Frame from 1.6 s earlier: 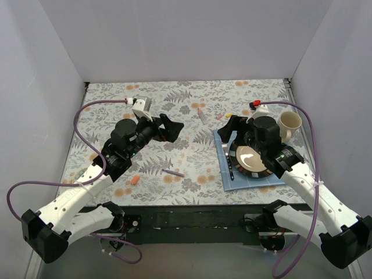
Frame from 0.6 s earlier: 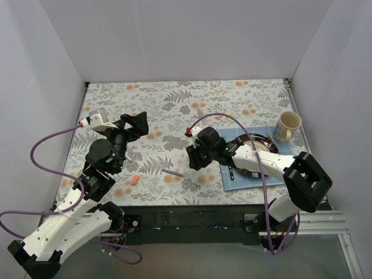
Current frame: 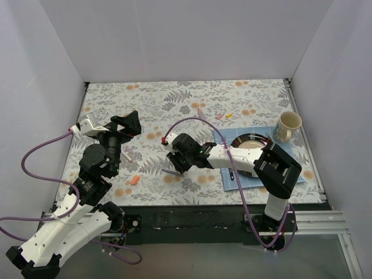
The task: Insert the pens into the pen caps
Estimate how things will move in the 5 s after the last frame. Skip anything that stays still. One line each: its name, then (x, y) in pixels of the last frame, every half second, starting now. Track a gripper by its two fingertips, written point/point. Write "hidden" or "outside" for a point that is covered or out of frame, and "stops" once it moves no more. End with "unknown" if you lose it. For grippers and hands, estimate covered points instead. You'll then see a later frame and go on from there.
purple pen: (173, 173) (176, 169) (179, 166) (181, 164) (179, 166) (178, 168) (184, 167) (196, 163) stops
robot's left gripper: (116, 119)/(136, 110) (116, 120)/(135, 110) (144, 150)/(158, 142) (167, 159)/(178, 152) (177, 157)/(179, 156) (176, 158)/(182, 156) (150, 131)/(165, 123) (129, 127)/(147, 132) (128, 137)/(133, 146) (129, 144)/(132, 152) (128, 144)/(131, 152)
robot's right gripper: (176, 169)/(179, 166) (177, 174)/(177, 173) (190, 172)/(190, 172) (181, 167)/(181, 167) (174, 172)/(180, 168) (175, 171)/(175, 171) (186, 172)/(186, 172) (196, 168)/(196, 168) (196, 169)/(196, 169) (195, 168)/(195, 168) (195, 166)/(195, 166)

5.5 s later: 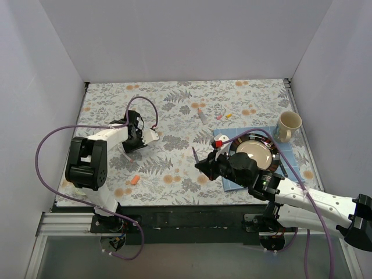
purple pen: (197, 159) (198, 161) (198, 163) (190, 167) (182, 170) stops
purple pen cap: hidden hidden hidden (173, 152) (172, 151) (173, 153) (173, 157) (174, 159) stops
robot's left gripper: (129, 149)/(130, 152) (146, 149)/(147, 151) (173, 136)/(175, 137) (172, 146)/(172, 146) (170, 146)/(171, 146) (171, 148)/(171, 149) (172, 153)/(173, 153) (174, 155)/(174, 156) (175, 157)/(176, 158) (178, 156)/(181, 157) (181, 152)/(183, 154)
robot's right gripper: (196, 164)/(196, 164) (197, 163)/(197, 163) (199, 167)/(199, 167) (188, 171)/(188, 171) (179, 174)/(179, 174) stops

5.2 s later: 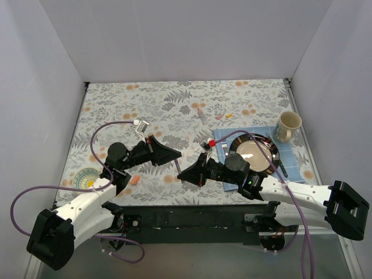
purple pen: (179, 171) (181, 165) (184, 161) (190, 160) (186, 160) (174, 163) stops
purple pen cap: (176, 160) (176, 156) (180, 152) (188, 150) (185, 151) (173, 154) stops
robot's left gripper: (181, 153)/(181, 154) (180, 148)/(180, 149) (181, 144)/(182, 144) (188, 144)/(189, 143) (191, 140)/(193, 140) (174, 153)/(177, 152) (168, 147)/(172, 146) (166, 146)/(175, 145) (145, 134)/(152, 130) (119, 150)/(124, 144) (121, 158)/(126, 152)
robot's right gripper: (178, 175)/(178, 175) (178, 167)/(178, 167) (182, 161)/(182, 161) (187, 162)/(187, 162) (196, 152)/(203, 145) (202, 156)/(211, 151) stops

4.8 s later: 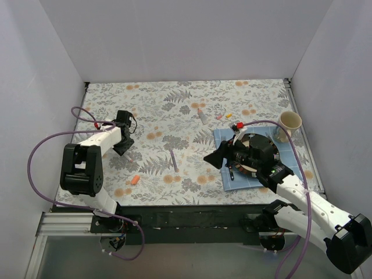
white pen with pink tip: (124, 154) (124, 154) (155, 145) (177, 143) (187, 148) (188, 149) (182, 141) (170, 127) (165, 128) stops
robot's left gripper: (121, 154)/(126, 148) (123, 157)/(124, 155) (148, 141)/(151, 139) (185, 147)/(186, 148) (189, 146)/(190, 147) (190, 148)/(192, 150) (190, 150)/(191, 151) (169, 128)/(172, 129) (166, 130)/(168, 131) stops
robot's right gripper: (204, 157)/(213, 152) (204, 157)/(213, 152) (198, 141)/(208, 137) (191, 127)/(199, 125) (187, 134)/(190, 133) (187, 135)/(187, 135) (186, 133)/(191, 130) (212, 102)/(221, 104) (215, 110)/(223, 111) (212, 115)/(220, 112) (214, 117)/(221, 113)

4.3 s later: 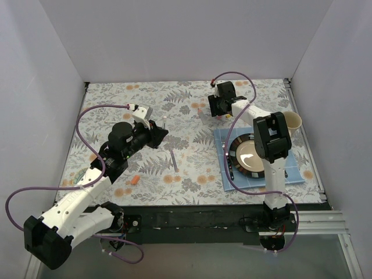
white pen with pink tip: (163, 128) (163, 128) (163, 128) (162, 127) (159, 126) (153, 123) stops
pink pen cap: (219, 117) hidden hidden hidden (216, 127) (198, 137) (198, 155) (205, 162) (206, 162) hidden hidden
robot's left gripper: (165, 129)/(167, 130) (164, 129)/(167, 130) (164, 129)/(167, 130) (163, 129)/(166, 130) (160, 127)/(162, 128) (153, 125)/(156, 125) stops
robot's right gripper: (212, 114)/(221, 112) (213, 117)/(221, 113) (215, 117)/(221, 114) (217, 118)/(221, 116) (216, 128)/(221, 129) (196, 135)/(200, 138) (195, 152)/(199, 155) (203, 157)/(216, 157) (198, 157)/(203, 151) (203, 166)/(205, 160) (205, 162)/(206, 161)

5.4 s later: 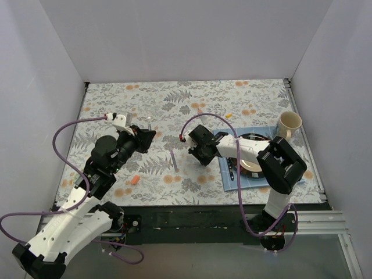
white pen with pink tip: (150, 128) (169, 156) (179, 163) (187, 167) (188, 166) (188, 165) (188, 165) (187, 158) (185, 150) stops
pink pen cap: hidden hidden hidden (191, 141) (189, 141) (188, 145) (188, 148) (187, 142) (187, 136) hidden (185, 140)
robot's left gripper: (152, 130)/(155, 131) (172, 159)/(173, 159) (183, 172)/(183, 172) (190, 171)/(191, 172) (191, 171)/(191, 171) (190, 170)/(191, 170) (191, 169)/(192, 170) (193, 154)/(194, 156) (190, 148)/(191, 150) (187, 152)/(188, 155) (186, 153)/(188, 156)
robot's right gripper: (202, 164)/(203, 163) (200, 158)/(202, 157) (197, 142)/(198, 141) (191, 141)/(191, 140) (189, 141)/(190, 141) (188, 147)/(188, 147) (186, 151)/(187, 151) (187, 143)/(191, 142) (183, 141)/(195, 135) (178, 133)/(190, 125) (176, 136)/(179, 133)

